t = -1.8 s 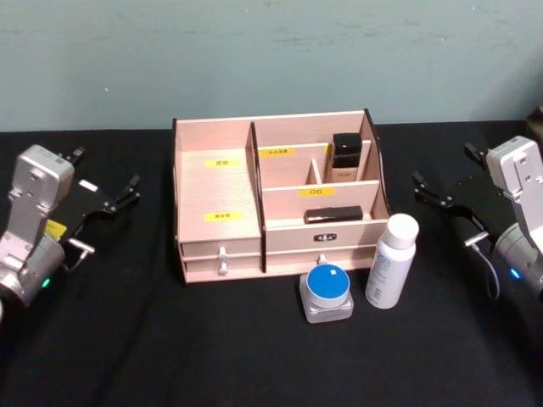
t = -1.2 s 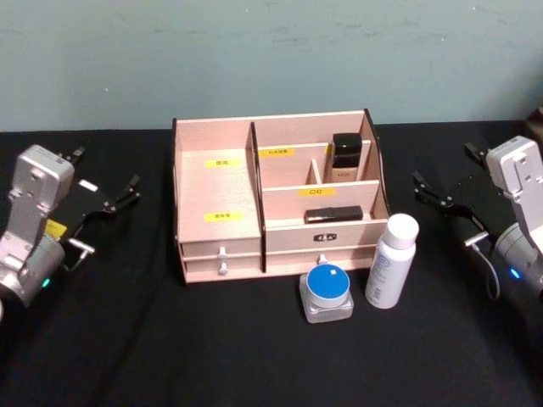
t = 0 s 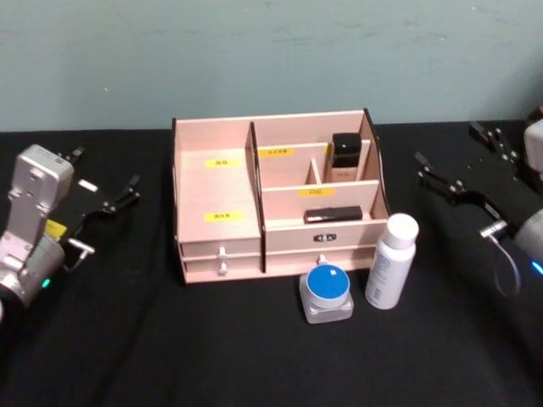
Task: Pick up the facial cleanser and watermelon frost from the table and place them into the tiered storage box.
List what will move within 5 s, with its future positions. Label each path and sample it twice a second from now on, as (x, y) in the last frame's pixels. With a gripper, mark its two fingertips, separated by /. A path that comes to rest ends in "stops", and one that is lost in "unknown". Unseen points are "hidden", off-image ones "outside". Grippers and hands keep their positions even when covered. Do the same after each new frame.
white bottle: (391, 262) (391, 262) (391, 262) (391, 262) (391, 262) (391, 262) (391, 262) (392, 262) (392, 260) (390, 251) (369, 202)
robot's right gripper: (422, 160)/(474, 130) (428, 186)/(481, 149) (418, 242)/(467, 203) (404, 266)/(449, 229) (387, 267)/(431, 231) (378, 265)/(420, 229) (377, 265)/(419, 230) (384, 257)/(411, 235) (385, 256)/(410, 235) (385, 249)/(410, 227) (365, 197)/(391, 171)

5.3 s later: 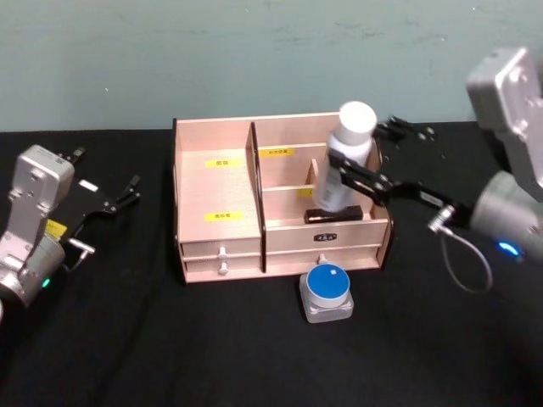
white bottle: (345, 158) (307, 134) (306, 132) (301, 130) (295, 135) (296, 147) (295, 157) stops
robot's right gripper: (334, 153)/(361, 125) (297, 130)/(323, 104) (297, 127)/(323, 103) (292, 124)/(316, 102) (287, 128)/(311, 106) (287, 140)/(311, 119) (286, 151)/(309, 131) (282, 155)/(313, 127) (289, 150)/(330, 111) (317, 210)/(361, 166) (335, 299)/(378, 260)

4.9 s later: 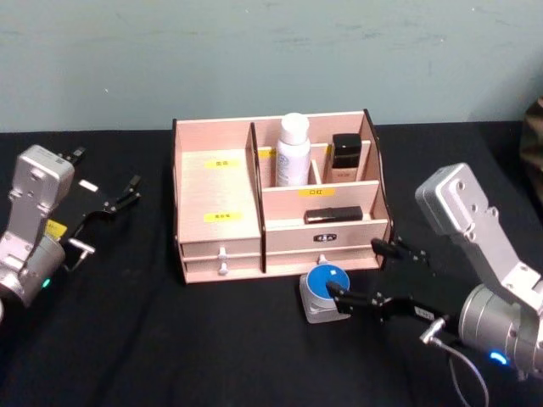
clear jar with blue lid: (327, 293) (327, 293) (327, 293) (327, 293) (327, 293) (327, 293) (328, 291) (330, 287) (325, 277) (289, 243) (257, 214)
robot's right gripper: (334, 289)/(377, 248) (331, 316)/(373, 279) (318, 310)/(360, 273) (309, 304)/(350, 267) (311, 304)/(351, 268) (311, 302)/(352, 265) (316, 297)/(346, 270) (316, 297)/(346, 270) (322, 283)/(352, 255) (296, 241)/(326, 208) (243, 219)/(273, 186)

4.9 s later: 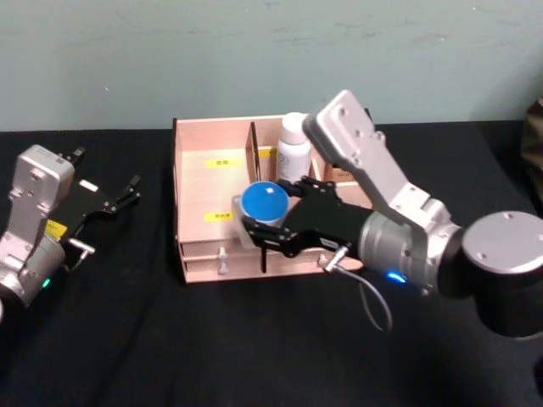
clear jar with blue lid: (261, 215) (241, 206) (224, 198) stops
robot's right gripper: (253, 222)/(283, 190) (219, 214)/(249, 182) (212, 206)/(241, 175) (213, 198)/(242, 168) (214, 198)/(243, 168) (209, 204)/(249, 163) (220, 168)/(266, 125) (334, 110)/(392, 75) (416, 126)/(477, 101) (420, 159)/(476, 138) (421, 157)/(477, 135)

